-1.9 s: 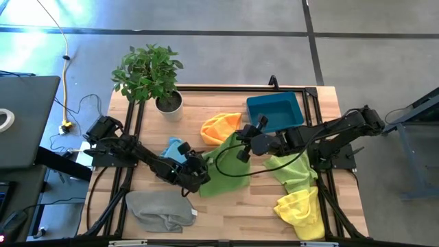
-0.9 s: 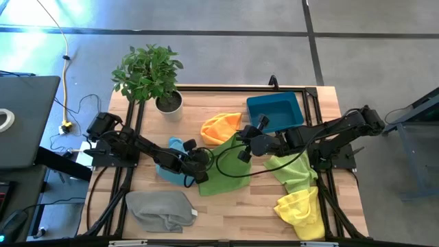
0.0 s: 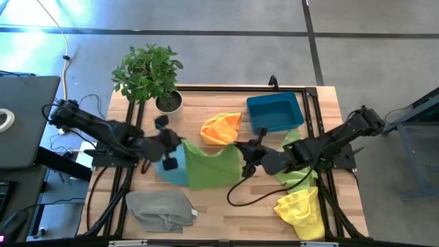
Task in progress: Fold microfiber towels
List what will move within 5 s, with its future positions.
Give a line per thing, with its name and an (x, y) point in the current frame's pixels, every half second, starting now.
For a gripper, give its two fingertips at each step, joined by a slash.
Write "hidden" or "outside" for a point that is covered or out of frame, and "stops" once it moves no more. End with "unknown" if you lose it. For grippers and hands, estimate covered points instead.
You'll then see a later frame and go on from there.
green microfiber towel: (213, 165) (211, 154) (213, 144) (216, 134) (214, 123) (217, 159) (217, 175) (217, 180) (217, 178) (216, 174) (216, 173)
robot's left gripper: (186, 138)/(186, 138) (180, 111)/(180, 111) (186, 140)/(186, 140) (183, 100)/(183, 100) (187, 134)/(187, 134) (199, 190)/(199, 190) (197, 219)/(197, 219) (195, 205)/(195, 205) (194, 180)/(194, 180) (192, 164)/(192, 164) (194, 157)/(194, 157)
robot's right gripper: (234, 141)/(234, 141) (242, 114)/(242, 114) (239, 137)/(239, 137) (247, 105)/(247, 105) (246, 130)/(246, 130) (245, 180)/(245, 180) (249, 197)/(249, 197) (248, 193)/(248, 193) (242, 176)/(242, 176) (239, 163)/(239, 163) (241, 157)/(241, 157)

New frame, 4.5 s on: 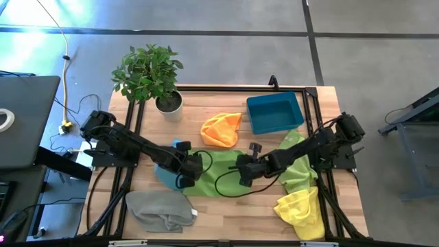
green microfiber towel: (216, 174) (216, 173) (217, 172) (217, 171) (218, 169) (220, 169) (221, 169) (222, 168) (222, 168) (224, 168) (226, 168)
robot's left gripper: (192, 164)/(192, 164) (194, 157)/(194, 157) (195, 153)/(195, 153) (194, 151)/(194, 155) (192, 150)/(192, 155) (203, 172)/(202, 176) (201, 178)/(200, 182) (198, 178)/(197, 182) (206, 172)/(205, 176) (200, 164)/(200, 168) (202, 171)/(202, 176)
robot's right gripper: (239, 163)/(239, 163) (241, 157)/(241, 157) (242, 155)/(243, 154) (235, 162)/(236, 158) (237, 164)/(239, 160) (245, 159)/(247, 155) (246, 159)/(248, 155) (247, 159)/(249, 155) (247, 170)/(248, 166) (256, 176)/(258, 172) (259, 167)/(261, 163)

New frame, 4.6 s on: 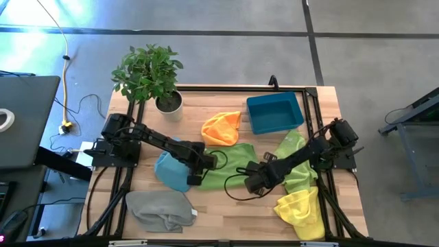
green microfiber towel: (224, 167) (227, 168) (229, 169) (230, 169) (230, 169) (230, 169) (232, 169) (235, 167) (234, 166) (229, 169) (228, 169)
robot's left gripper: (200, 167)/(199, 172) (203, 171)/(203, 176) (201, 171)/(201, 175) (203, 168)/(202, 173) (203, 168)/(203, 173) (203, 168)/(202, 173) (195, 166)/(194, 171) (190, 170)/(190, 175) (185, 169)/(183, 173) (181, 174)/(180, 178) (177, 181)/(177, 185)
robot's right gripper: (257, 174)/(259, 170) (260, 165)/(262, 161) (255, 159)/(257, 156) (251, 161)/(258, 156) (248, 161)/(254, 157) (249, 159)/(251, 158) (253, 157)/(253, 157) (260, 148)/(260, 148) (243, 156)/(243, 156) (223, 167)/(223, 167) (218, 171)/(220, 170)

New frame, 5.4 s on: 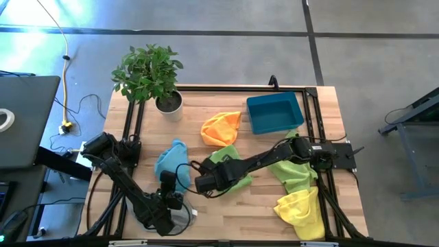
green microfiber towel: (228, 169) (228, 169) (228, 169) (227, 169) (224, 172) (224, 172) (224, 172) (226, 169) (227, 162) (234, 142) (249, 124)
orange microfiber towel: (221, 129) (221, 129) (221, 129) (221, 129) (221, 129) (221, 129) (221, 129) (221, 128) (220, 127) (218, 124) (215, 120)
robot's left gripper: (175, 184)/(175, 188) (174, 187)/(173, 191) (173, 187)/(173, 191) (174, 187)/(173, 191) (173, 187)/(172, 192) (173, 188)/(172, 193) (173, 188)/(172, 192) (172, 188)/(172, 192) (173, 182)/(173, 187) (175, 171)/(175, 175) (172, 159)/(173, 163)
robot's right gripper: (210, 177)/(214, 171) (211, 177)/(216, 172) (213, 172)/(218, 168) (217, 170)/(217, 170) (210, 174)/(210, 174) (206, 182)/(211, 176) (211, 180)/(215, 175) (215, 176)/(215, 176) (228, 160)/(228, 160) (227, 132)/(227, 132) (232, 113)/(232, 113)

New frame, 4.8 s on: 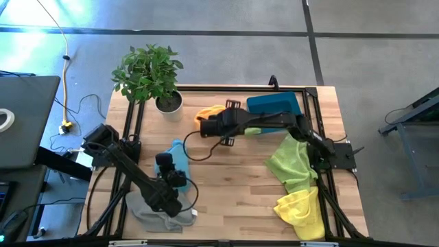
green microfiber towel: (246, 126) (253, 121) (261, 115) (269, 110) (269, 104) (269, 98) (270, 97) (270, 96) (273, 100) (271, 111) (271, 116)
teal plastic bin: (275, 113) (275, 113) (275, 113) (275, 113) (275, 113) (275, 113) (275, 113) (275, 113) (276, 115) (276, 124) (277, 127)
robot's left gripper: (174, 163)/(174, 168) (172, 157)/(173, 162) (174, 157)/(175, 162) (177, 152)/(179, 157) (179, 149)/(181, 153) (182, 147)/(184, 151) stops
robot's right gripper: (230, 120)/(230, 120) (235, 107)/(235, 107) (265, 113)/(265, 113) (275, 103)/(275, 103) (273, 86)/(273, 86) (267, 93)/(267, 93) (271, 77)/(271, 77) (271, 87)/(271, 87) (275, 107)/(275, 107) (274, 120)/(274, 120) (276, 120)/(276, 120)

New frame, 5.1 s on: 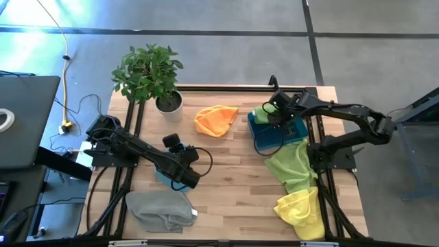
green microfiber towel: (271, 117) (270, 123) (270, 126) (271, 128) (272, 130) (272, 133) (272, 134) (272, 134) (272, 124) (272, 117) (272, 116)
teal plastic bin: (277, 127) (275, 134) (275, 134) (275, 134) (275, 134) (275, 134) (275, 134) (275, 134) (275, 124) (275, 117) (275, 116)
robot's right gripper: (275, 120)/(275, 120) (273, 115)/(273, 115) (274, 132)/(274, 132) (278, 139)/(278, 138) (282, 135)/(281, 132) (281, 134)/(280, 129) (269, 127)/(272, 123) (265, 124)/(269, 121) (268, 107)/(272, 105) (275, 98)/(279, 96) (260, 125)/(264, 122)

